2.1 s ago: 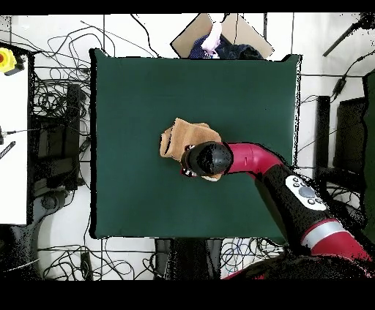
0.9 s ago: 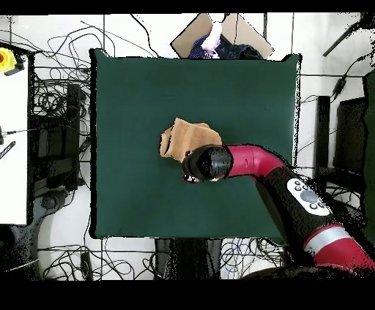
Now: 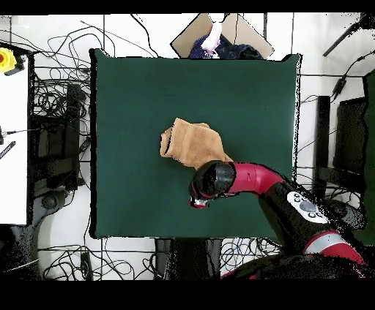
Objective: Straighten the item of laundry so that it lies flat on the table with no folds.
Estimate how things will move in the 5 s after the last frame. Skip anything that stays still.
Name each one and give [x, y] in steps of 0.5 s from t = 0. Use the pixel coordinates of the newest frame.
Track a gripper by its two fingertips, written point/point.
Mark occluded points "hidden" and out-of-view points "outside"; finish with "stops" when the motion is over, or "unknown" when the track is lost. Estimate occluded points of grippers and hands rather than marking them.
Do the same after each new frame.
tan towel: [196, 148] [196, 148] [197, 148] [197, 147] [198, 146] [198, 145] [199, 141] [203, 133] stops
gripper: [190, 204]/[191, 194] [190, 210]/[191, 200] [195, 196]/[196, 187] [194, 193]/[195, 185] [193, 189]/[194, 181] [192, 184]/[193, 175] [196, 175]/[198, 166] [210, 149]/[214, 139] [214, 145]/[219, 135] [210, 148]/[214, 138] [202, 150]/[206, 140]

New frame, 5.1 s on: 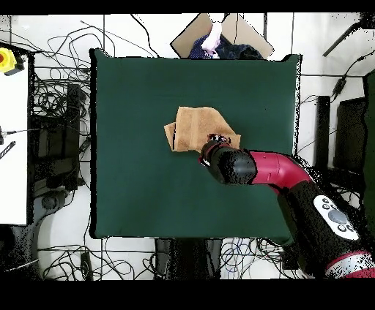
gripper: [202, 150]/[206, 140] [204, 150]/[211, 141] [196, 157]/[206, 156] [195, 182]/[206, 184] [209, 203]/[220, 205] [205, 221]/[215, 219] [200, 220]/[210, 216] [175, 206]/[186, 207] [171, 198]/[181, 203] [196, 195]/[204, 202] [207, 195]/[216, 203]

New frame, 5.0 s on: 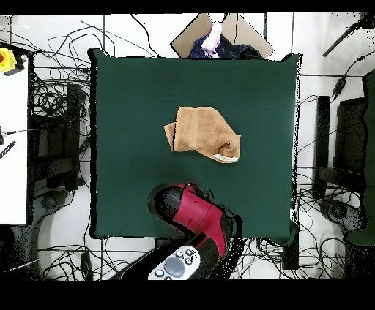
gripper: [207, 195]/[216, 203] [210, 188]/[218, 194] [208, 183]/[216, 188] [206, 177]/[213, 182] [203, 154]/[211, 159] [198, 137]/[207, 142] [185, 137]/[194, 142] [179, 140]/[188, 144] [179, 138]/[188, 142] [181, 137]/[190, 141] [175, 135]/[185, 138]

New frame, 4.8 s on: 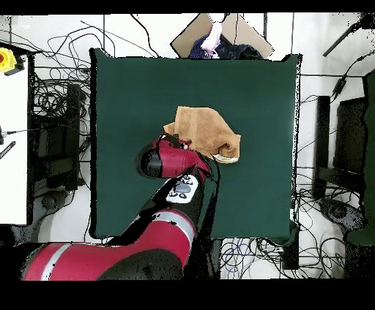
gripper: [178, 136]/[187, 140] [173, 133]/[182, 136] [163, 131]/[173, 134] [154, 134]/[164, 135] [164, 139]/[174, 140] [175, 138]/[185, 140] [182, 137]/[191, 139] [189, 132]/[198, 136] [186, 133]/[196, 136] [173, 132]/[183, 133] [171, 120]/[180, 121]

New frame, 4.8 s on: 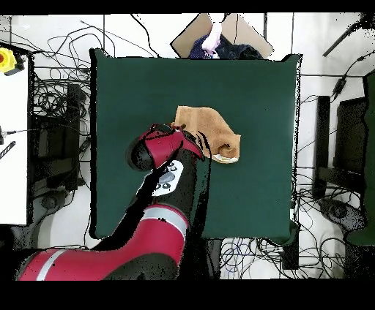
gripper: [171, 122]/[181, 122] [168, 119]/[178, 120] [170, 117]/[180, 117] [172, 117]/[182, 116] [179, 123]/[188, 122] [181, 116]/[190, 115] [186, 109]/[195, 108] [185, 108]/[195, 107] [179, 111]/[188, 109] stops

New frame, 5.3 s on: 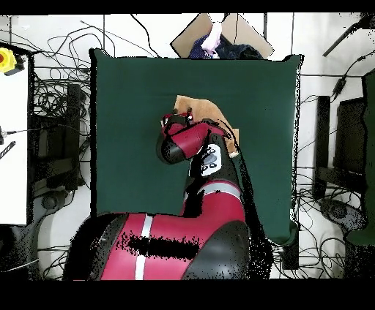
tan towel: [202, 125] [199, 127] [199, 128] [199, 128] [199, 129] [204, 129] [215, 129] [223, 129] [224, 130] [227, 132] [232, 133]
gripper: [176, 111]/[186, 109] [168, 117]/[178, 115] [164, 122]/[174, 120] [164, 122]/[174, 120] [166, 126]/[174, 123] [176, 129]/[184, 127] [191, 128]/[200, 127] [202, 129]/[202, 129] [203, 130]/[203, 130] [204, 132]/[204, 132] [228, 141]/[228, 141]

